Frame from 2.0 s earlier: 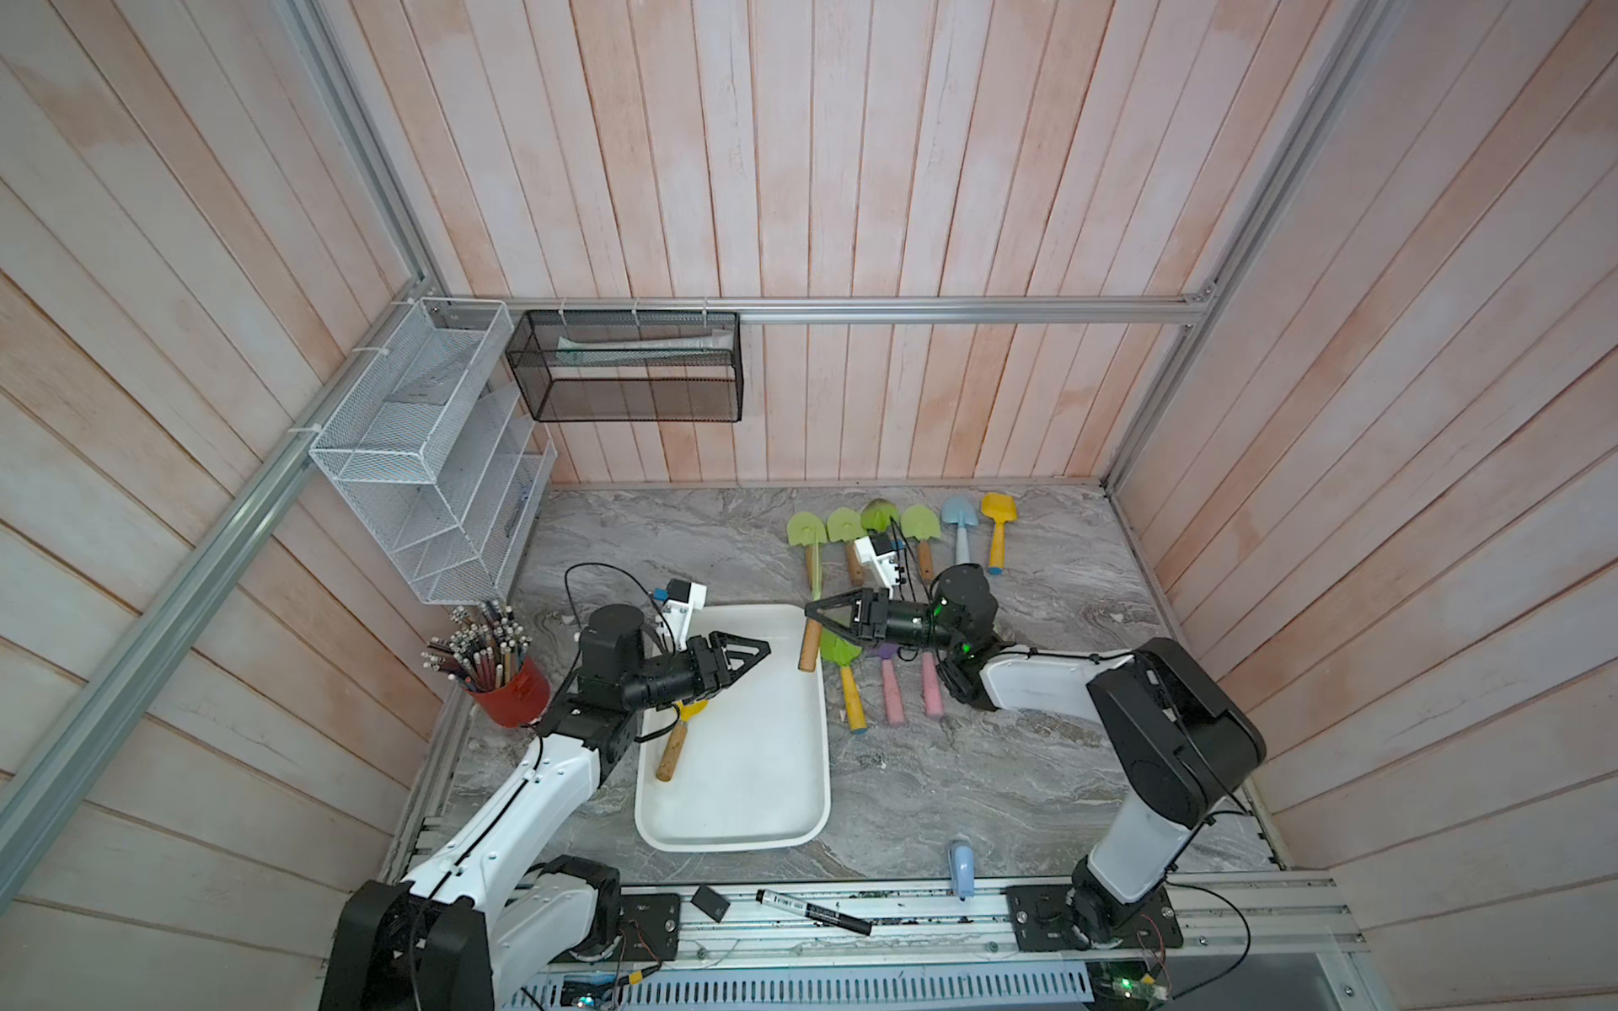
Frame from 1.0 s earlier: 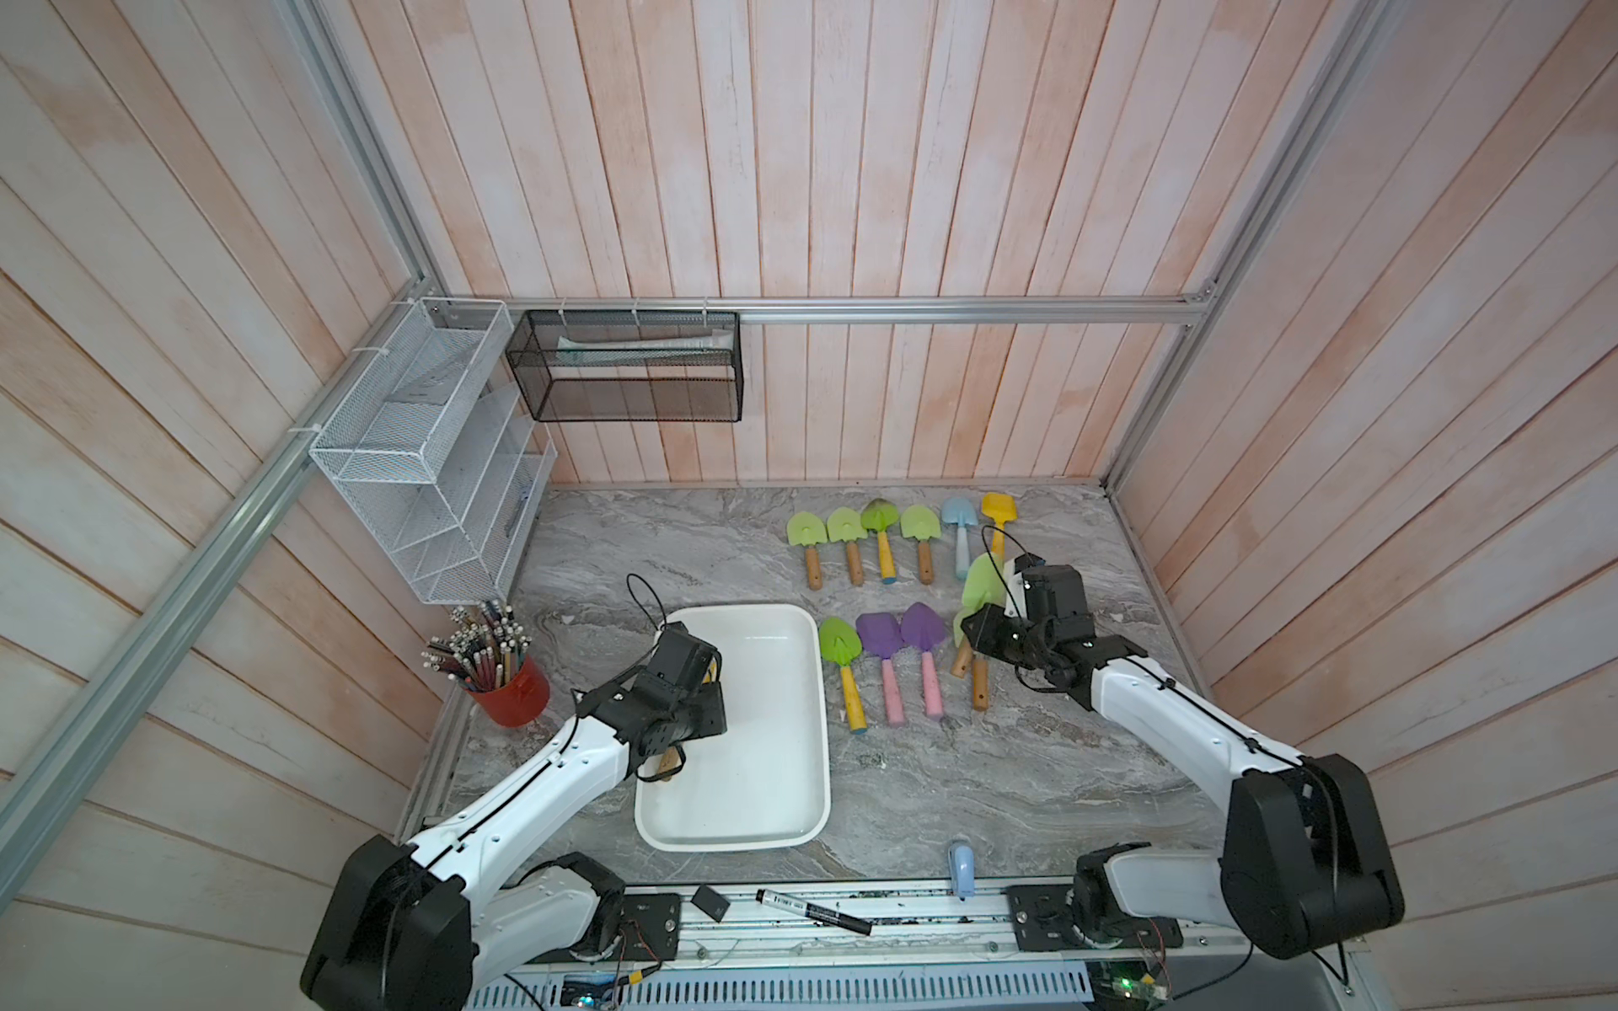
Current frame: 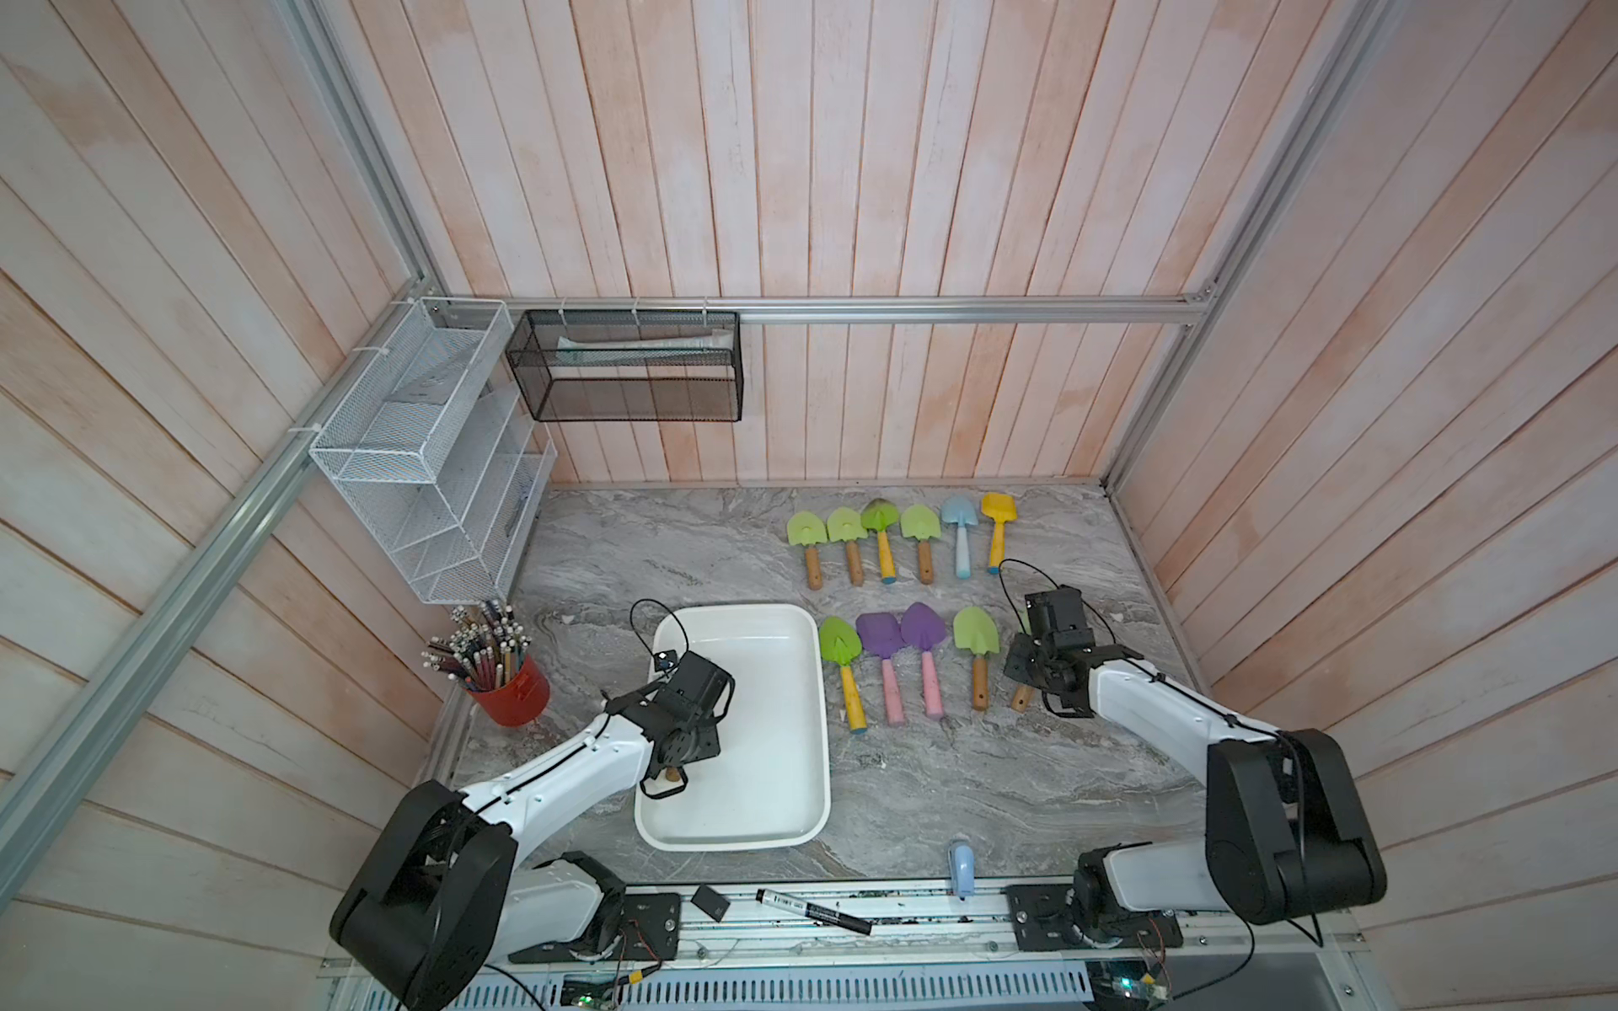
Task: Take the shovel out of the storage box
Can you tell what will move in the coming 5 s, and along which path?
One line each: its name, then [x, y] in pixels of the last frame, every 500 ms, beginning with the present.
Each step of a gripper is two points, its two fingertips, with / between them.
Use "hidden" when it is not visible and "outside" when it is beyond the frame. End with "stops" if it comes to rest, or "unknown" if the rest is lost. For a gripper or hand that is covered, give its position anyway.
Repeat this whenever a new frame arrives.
yellow shovel with wooden handle: [685, 715] [690, 712] [694, 709] [700, 705] [712, 691] [723, 665] [737, 631] [758, 614] [772, 605] [779, 600] [799, 593]
robot's left gripper: [670, 743]/[704, 735] [691, 740]/[723, 732] [697, 745]/[730, 737] [704, 747]/[728, 741] [711, 754]/[724, 750] [729, 716]/[741, 713] [745, 674]/[752, 669] [767, 652]/[771, 647] [775, 647]/[776, 642] [788, 649]/[789, 645] [784, 660]/[790, 647]
robot's right gripper: [1026, 660]/[1040, 665] [1021, 667]/[1034, 671] [1014, 656]/[1030, 661] [1016, 639]/[1038, 648] [1021, 625]/[1043, 634] [982, 602]/[1006, 609] [894, 604]/[909, 605] [835, 619]/[842, 621] [795, 617]/[798, 619] [773, 614]/[774, 617] [778, 611]/[777, 613]

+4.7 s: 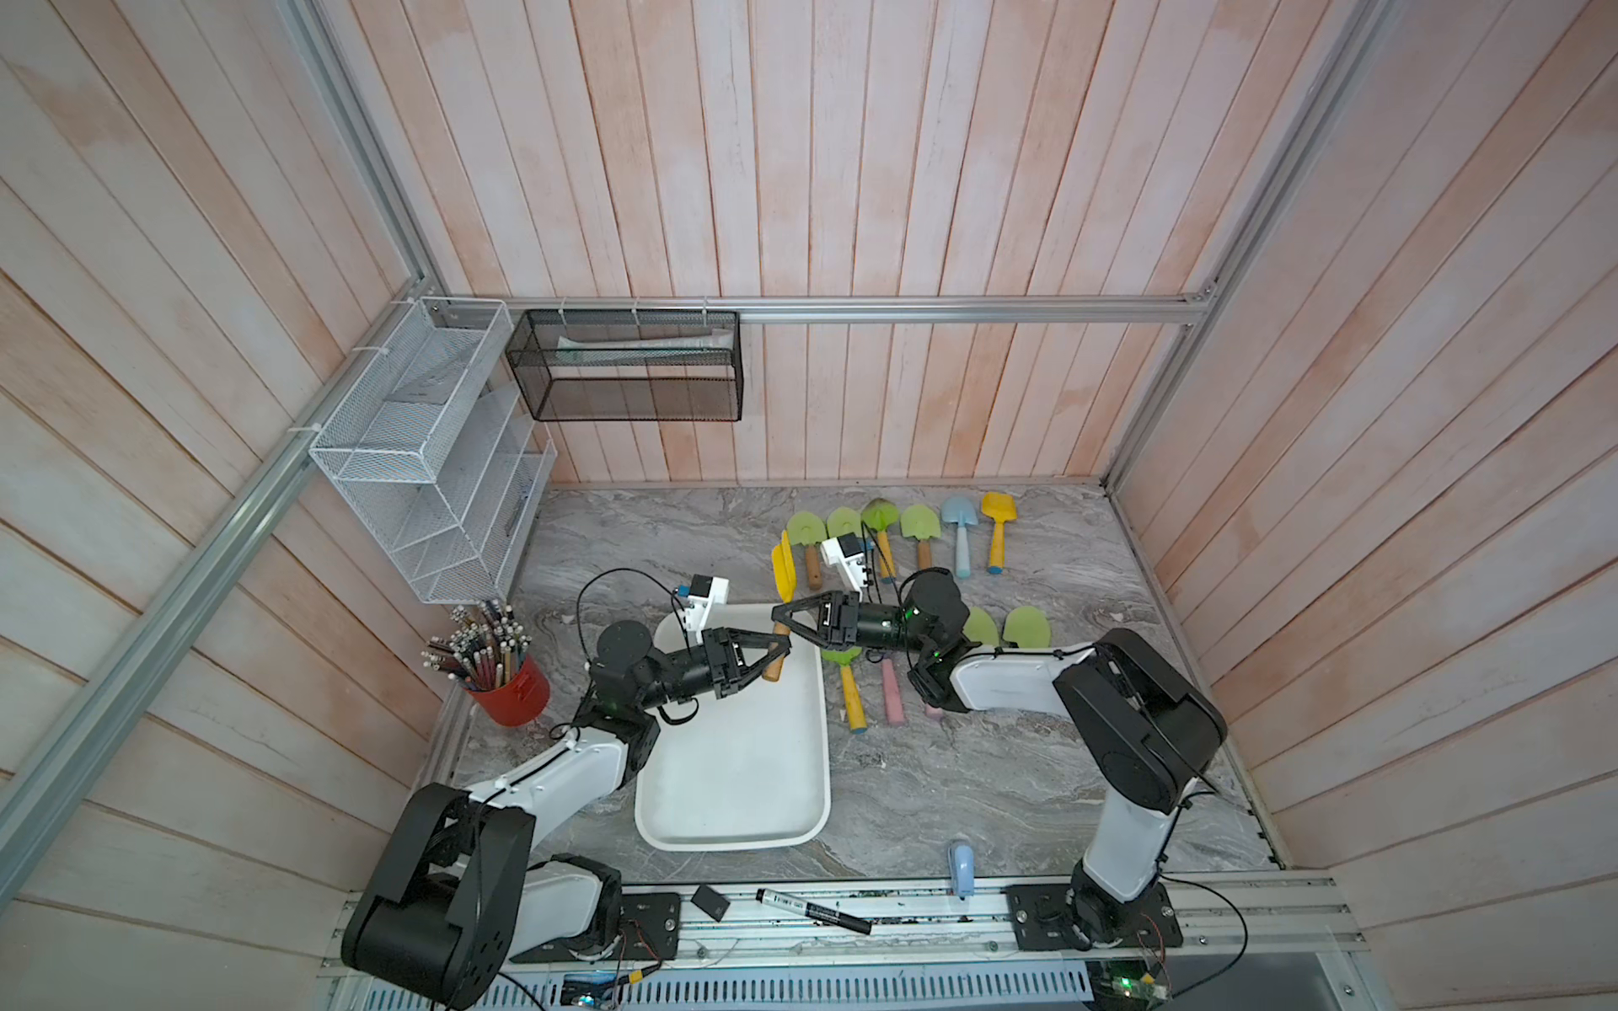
yellow shovel with wooden handle: [781, 599] [812, 589] [902, 582] [992, 574] [1066, 578] [1076, 626] [1078, 649] stops
robot's left gripper: [788, 648]/[789, 644] [770, 654]/[778, 641] [734, 655]/[752, 638] [697, 662]/[731, 641] [665, 665]/[712, 642] [650, 663]/[701, 641] [635, 657]/[688, 635] [621, 657]/[676, 633] [578, 669]/[633, 638] [543, 664]/[604, 632] [566, 626]/[626, 608]
robot's right gripper: [773, 614]/[773, 617] [803, 601]/[803, 603] [908, 566]/[911, 570] [1006, 569]/[1014, 575] [1062, 592]/[1074, 599] [1078, 639]/[1091, 646] [1071, 662]/[1084, 669] [1066, 658]/[1087, 668] [1074, 624]/[1107, 642] [1085, 606]/[1122, 624] [1093, 602]/[1140, 618]

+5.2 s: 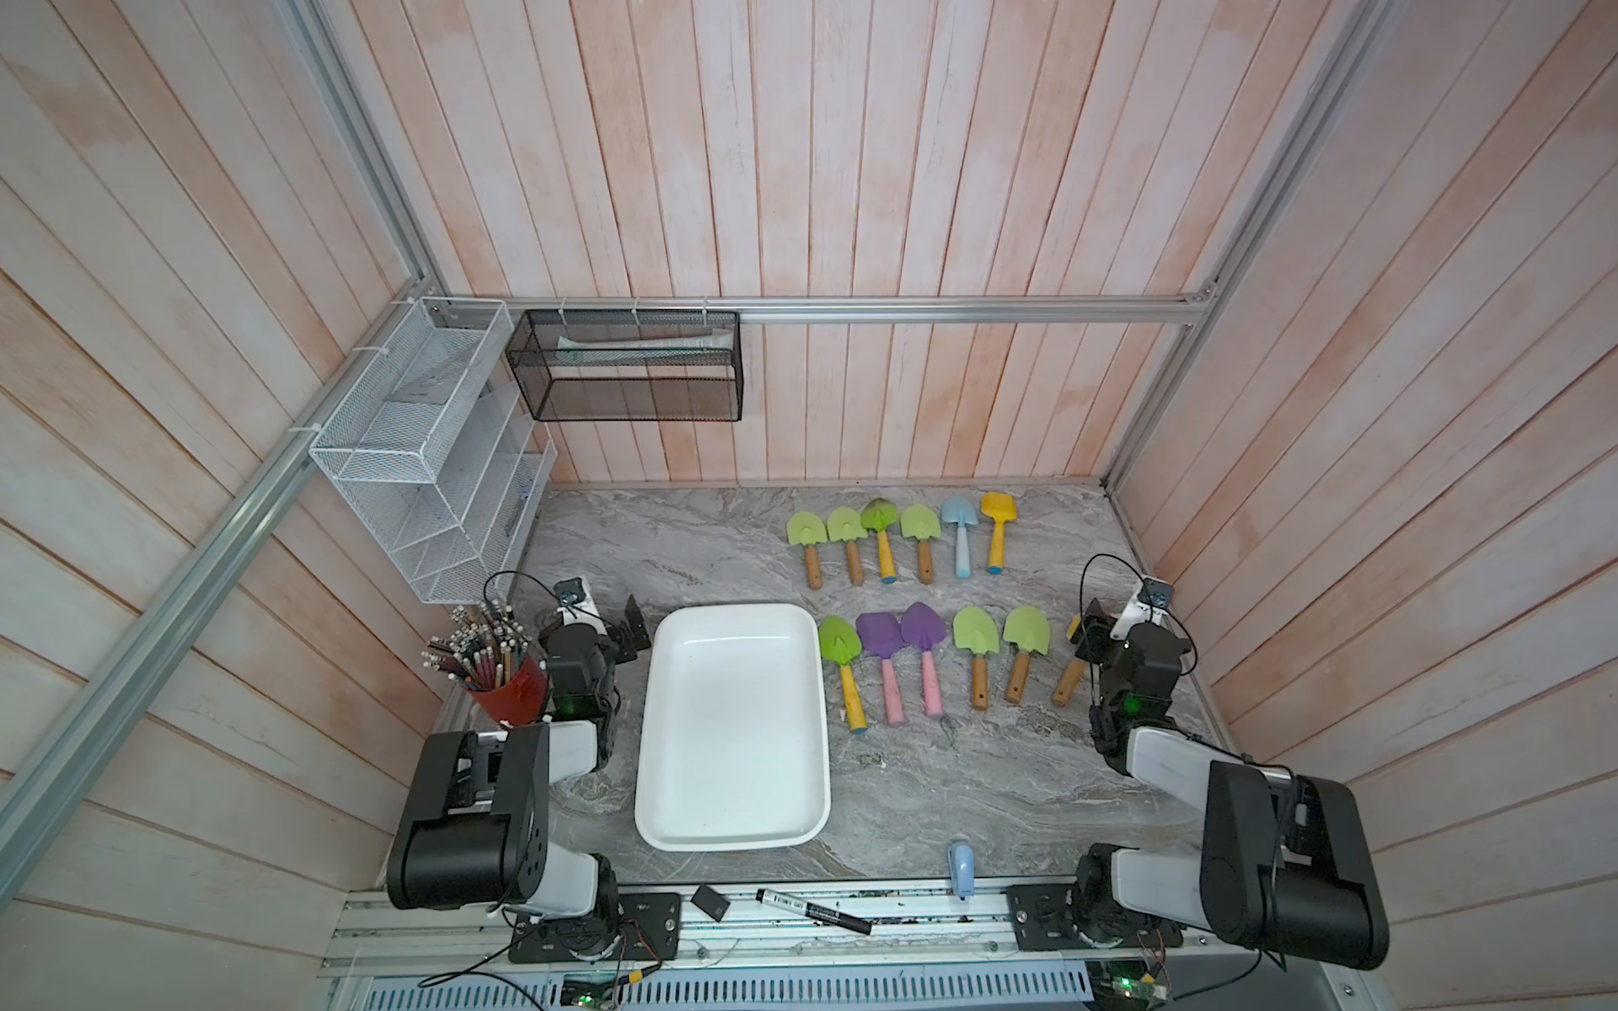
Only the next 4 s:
robot's left gripper: [571, 614]/[631, 600] [590, 605]/[650, 600] [597, 602]/[657, 602] [599, 602]/[659, 602] stops
robot's right gripper: [1095, 602]/[1141, 617] [1071, 610]/[1119, 618] [1061, 614]/[1109, 619] [1030, 614]/[1077, 613] [1021, 610]/[1081, 609] stops

